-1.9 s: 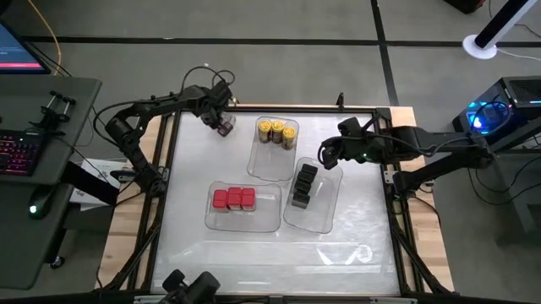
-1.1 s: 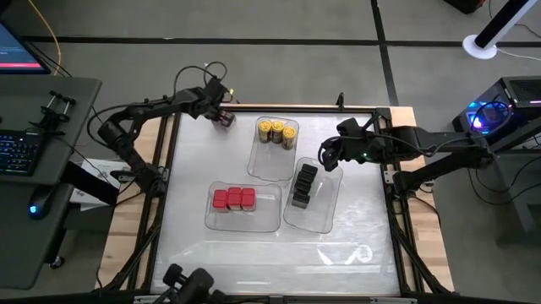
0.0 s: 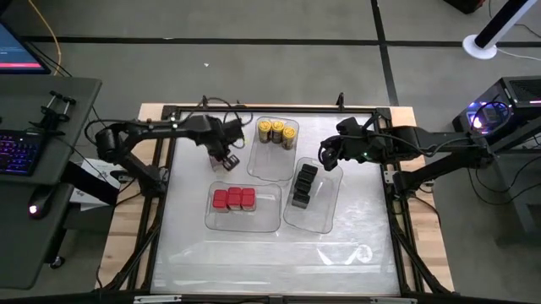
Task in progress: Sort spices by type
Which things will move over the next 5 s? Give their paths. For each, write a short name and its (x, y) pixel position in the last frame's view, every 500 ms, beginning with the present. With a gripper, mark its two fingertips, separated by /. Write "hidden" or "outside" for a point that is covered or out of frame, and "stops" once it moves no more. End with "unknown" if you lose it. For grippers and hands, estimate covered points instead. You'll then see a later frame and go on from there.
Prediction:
robot's left gripper: (222, 155)/(222, 155) (212, 133)/(212, 133) (209, 135)/(215, 138) (203, 153)/(217, 155) (208, 149)/(222, 146) (207, 145)/(222, 146) (215, 155)/(231, 150) (207, 160)/(223, 152) (210, 164)/(226, 158) stops

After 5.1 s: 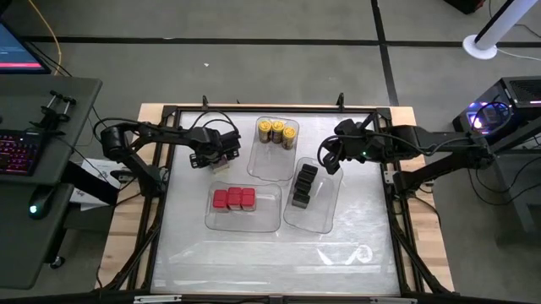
red-capped spice jar: (219, 161) (219, 159) (222, 145) (232, 137) (251, 160) (265, 165) (270, 162) (277, 156) (278, 155) (278, 154) (279, 148)
robot's left gripper: (210, 162)/(227, 157) (209, 161)/(226, 156) (216, 148)/(229, 145) (240, 126)/(242, 136) (260, 147)/(261, 166) (276, 156)/(274, 176) (272, 142)/(272, 161) (279, 143)/(280, 161) (280, 145)/(280, 164) (274, 142)/(275, 161) (262, 138)/(264, 156)
robot's right gripper: (322, 144)/(323, 144) (323, 144)/(323, 144) (323, 144)/(323, 144) (309, 141)/(309, 141) (282, 137)/(283, 135) (270, 163)/(278, 158) (274, 162)/(285, 158) (266, 157)/(279, 154) (266, 154)/(275, 152) (268, 150)/(276, 148) (269, 145)/(276, 143)

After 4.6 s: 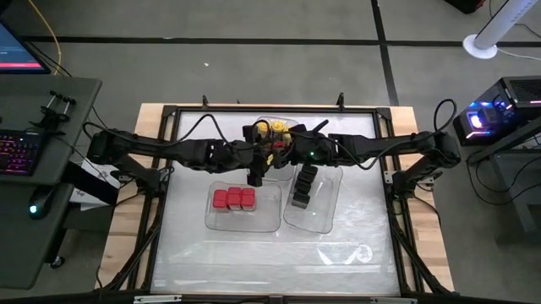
red-capped spice jar: (278, 154) (279, 147) (281, 139) (271, 198) stops
robot's left gripper: (271, 141)/(273, 160) (258, 138)/(261, 156) (220, 124)/(228, 142) (206, 111)/(218, 126) (202, 105)/(214, 119) (201, 103)/(213, 117) (200, 103)/(213, 117) (200, 103)/(213, 117) (202, 106)/(215, 120) (212, 150)/(217, 161) (205, 183)/(205, 183)
robot's right gripper: (268, 149)/(276, 147) (268, 143)/(276, 141) (278, 142)/(286, 139) (270, 197)/(278, 194) (261, 199)/(273, 195) (263, 198)/(275, 195) (262, 201)/(273, 200) (256, 196)/(275, 192) (255, 196)/(272, 189) (275, 193)/(276, 193) (278, 189)/(278, 189)

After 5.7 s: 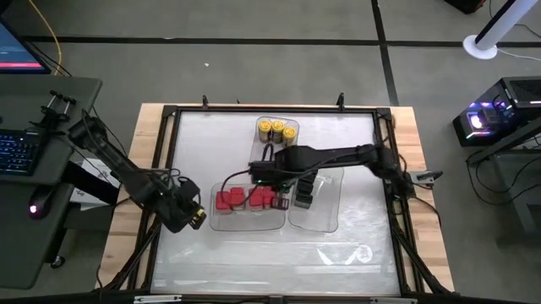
red-capped spice jar: (223, 203) (225, 202) (227, 201) (229, 200) (231, 201) stops
red-capped spice jar: (238, 198) (240, 198) (242, 197) (243, 197) (245, 197) stops
clear plastic tray: (248, 206) (249, 205) (251, 205) (253, 205) (255, 205) stops
robot's left gripper: (202, 208)/(202, 208) (209, 204)/(209, 204) (212, 200)/(212, 200) (218, 201)/(218, 201) (220, 206)/(220, 206) (223, 201)/(223, 201) (214, 188)/(214, 188) (233, 145)/(233, 145) (212, 150)/(212, 150) stops
robot's right gripper: (277, 186)/(277, 186) (274, 199)/(274, 199) (274, 194)/(274, 194) (273, 197)/(273, 197) (270, 194)/(270, 194) (261, 199)/(261, 199) (274, 175)/(274, 175) (309, 162)/(309, 162) (341, 151)/(341, 151) (351, 160)/(351, 160) (338, 174)/(338, 174)

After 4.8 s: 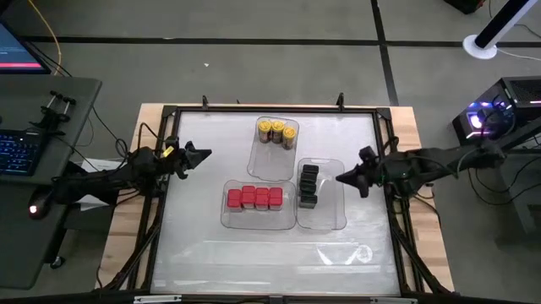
robot's left gripper: (212, 152)/(212, 152) (212, 152)/(212, 152) (211, 152)/(211, 152) (207, 153)/(207, 153) (213, 164)/(213, 164) (213, 175)/(213, 175) stops
robot's right gripper: (336, 178)/(336, 178) (345, 171)/(345, 171) (339, 178)/(339, 178) (338, 178)/(338, 178) (340, 174)/(340, 174) (341, 161)/(341, 161) stops

